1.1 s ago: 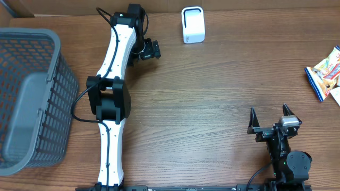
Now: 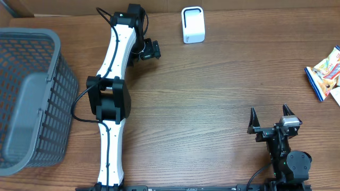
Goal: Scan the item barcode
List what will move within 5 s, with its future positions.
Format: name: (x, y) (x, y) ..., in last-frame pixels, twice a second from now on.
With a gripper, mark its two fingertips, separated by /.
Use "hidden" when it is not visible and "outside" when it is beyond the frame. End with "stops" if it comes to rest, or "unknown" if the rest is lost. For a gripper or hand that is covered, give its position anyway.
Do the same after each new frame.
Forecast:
robot's left gripper: (135, 65)/(157, 58) (135, 65)/(157, 58) (135, 65)/(157, 58) (135, 65)/(157, 58) (134, 65)/(156, 59) (134, 56)/(158, 53) (132, 42)/(159, 46) (123, 72)/(151, 79) (118, 87)/(146, 94) (112, 100)/(140, 106) (109, 108)/(136, 112)

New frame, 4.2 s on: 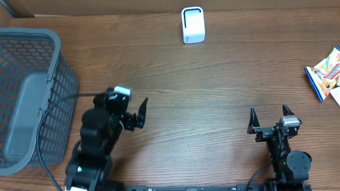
robot's left gripper: (113, 92)/(143, 99) (112, 104)/(140, 110) (108, 109)/(135, 113) (105, 111)/(133, 113) (100, 112)/(128, 112) (97, 113)/(125, 111) stops

